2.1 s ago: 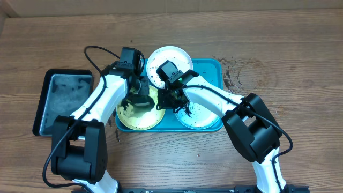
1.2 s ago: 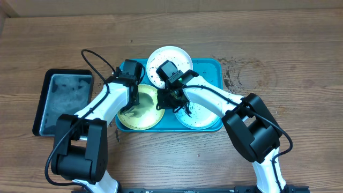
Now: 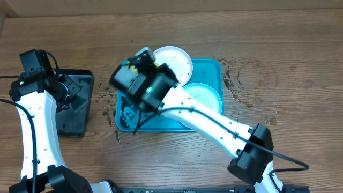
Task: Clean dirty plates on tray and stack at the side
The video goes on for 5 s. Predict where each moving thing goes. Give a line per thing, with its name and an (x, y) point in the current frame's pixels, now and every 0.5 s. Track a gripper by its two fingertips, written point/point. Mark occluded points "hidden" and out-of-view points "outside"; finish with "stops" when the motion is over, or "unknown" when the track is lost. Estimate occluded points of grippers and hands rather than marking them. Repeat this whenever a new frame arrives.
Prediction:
yellow plate: (148, 76) (146, 73) (151, 72) (153, 75) (155, 77) (157, 78) (163, 78) (185, 79) (253, 55) (254, 78) (254, 78)
robot's right gripper: (167, 72)/(167, 72) (169, 63)/(169, 63) (177, 65)/(177, 65) (172, 71)/(172, 71) (178, 60)/(178, 60) (162, 73)/(162, 73) (176, 69)/(176, 69) (199, 69)/(199, 69) (279, 64)/(279, 64) (273, 81)/(280, 86) (227, 60)/(238, 64)

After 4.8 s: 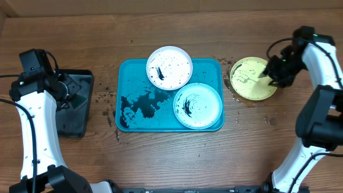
white plate: (169, 68) (169, 68) (169, 68) (161, 72) (148, 90) (139, 99) (141, 95) (145, 94) (148, 91) (151, 88) (149, 88)
dark green sponge: (77, 101) (82, 100) (85, 99) (87, 98) (116, 93) (145, 95) (146, 100) (141, 98) (142, 96) (152, 91) (136, 95)
robot's left gripper: (71, 94)/(71, 94) (76, 92)/(76, 92) (78, 91)/(78, 91) (80, 91)/(80, 90) (113, 83)/(113, 83) (143, 86)/(143, 86) (144, 93)/(144, 93) (140, 91)/(140, 91) (136, 84)/(136, 84) (150, 85)/(150, 85) (129, 89)/(129, 89)
robot's right gripper: (260, 78)/(269, 84) (191, 55)/(206, 56) (190, 65)/(199, 65) (184, 71)/(184, 71) (171, 90)/(171, 90) (163, 98)/(163, 98) (165, 97)/(165, 97) (172, 96)/(172, 96) (173, 94)/(173, 94) stops

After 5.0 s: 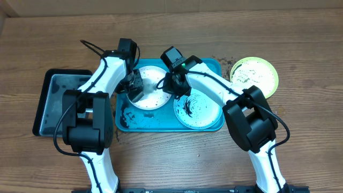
white plate: (149, 88) (151, 87) (151, 87) (152, 85) (153, 85) (153, 86) (152, 84) (153, 78) (154, 72) (154, 77) (154, 81)
dark green sponge: (136, 95) (154, 78) (143, 85) (150, 82) (149, 78) (132, 75) (113, 77) (93, 85) (73, 93) stops
robot's left gripper: (129, 89)/(129, 89) (155, 71)/(155, 71) (146, 78)/(146, 78) (146, 73)/(146, 73) (150, 77)/(150, 76) (129, 83)/(129, 83) (84, 74)/(84, 74) (65, 87)/(65, 87) stops
robot's right gripper: (173, 92)/(173, 92) (175, 91)/(175, 91) (175, 91)/(175, 91) (176, 90)/(176, 90) (177, 90)/(177, 90) (175, 91)/(175, 91) (173, 85)/(173, 85) (164, 68)/(164, 68) (163, 63)/(163, 63) (162, 64)/(162, 64) (160, 67)/(160, 67)

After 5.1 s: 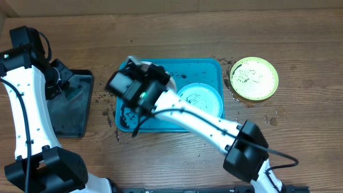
white plate: (154, 81) (173, 70) (256, 61) (254, 78) stops
light blue plate: (198, 106) (198, 106) (198, 106) (198, 106) (198, 106) (198, 106) (182, 106) (179, 103) (172, 99) (161, 101) (156, 96)
dark green sponge: (73, 93) (73, 93) (73, 93) (73, 93) (75, 94) (76, 94) (76, 94) (78, 92) (97, 92) (137, 98) (154, 100)
robot's left gripper: (65, 87)/(65, 87) (65, 87)/(66, 87) (66, 87)/(66, 87) (65, 86)/(65, 86) (67, 88)/(67, 88) (68, 87)/(68, 87) (68, 87)/(68, 87) (69, 87)/(69, 87) (98, 77)/(98, 77) (152, 86)/(152, 86) (156, 92)/(156, 92)
robot's right gripper: (167, 69)/(167, 69) (199, 62)/(199, 62) (279, 70)/(279, 70) (260, 72)/(280, 82) (210, 88)/(224, 86) (211, 100)/(223, 97) (193, 103)/(206, 101) (200, 105)/(209, 105) (191, 96)/(192, 96) (181, 101)/(181, 101) (180, 96)/(180, 96)

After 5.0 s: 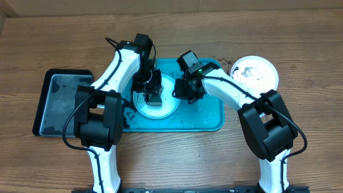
light blue plate: (156, 96) (156, 95) (156, 93) (156, 92) (155, 88) (150, 90) (160, 84) (159, 86) (156, 88) (161, 89) (167, 83)
dark green sponge: (154, 100) (156, 96) (150, 97) (160, 101) (158, 99) (141, 97) (154, 89) (166, 89) (141, 86) (100, 80) (64, 101)
robot's left gripper: (156, 92)/(156, 92) (159, 88)/(159, 88) (132, 90)/(132, 90) (163, 95)/(163, 95) (154, 92)/(154, 92) (129, 92)/(129, 92) (156, 82)/(156, 82) (167, 81)/(167, 81) (135, 78)/(136, 78) (81, 68)/(81, 68) (54, 102)/(54, 102)
robot's right gripper: (180, 96)/(180, 96) (181, 95)/(181, 95) (176, 96)/(177, 96) (181, 93)/(181, 93) (179, 92)/(179, 92) (176, 94)/(176, 94) (184, 90)/(184, 90) (183, 91)/(183, 91) (181, 92)/(181, 92) (186, 93)/(186, 93) (182, 76)/(182, 76)

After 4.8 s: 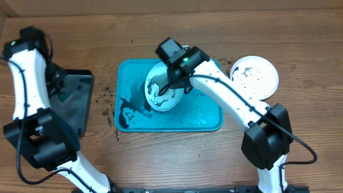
light blue plate: (165, 86) (171, 79) (174, 77) (163, 67) (160, 63) (178, 71) (193, 79) (195, 80) (194, 80) (190, 80) (186, 80)
dark green sponge: (63, 96) (67, 108) (67, 112) stops
robot's left gripper: (57, 94)/(57, 94) (59, 104)/(59, 104) (54, 110)/(68, 89) (53, 100)/(67, 78) stops
robot's right gripper: (184, 79)/(184, 79) (188, 70)/(188, 70) (195, 66)/(195, 66) (171, 56)/(171, 56) (164, 52)/(164, 52) (163, 56)/(163, 56) (228, 49)/(228, 49) (239, 57)/(246, 60) (213, 75)/(221, 76) (211, 79)/(219, 80) (206, 85)/(212, 86)

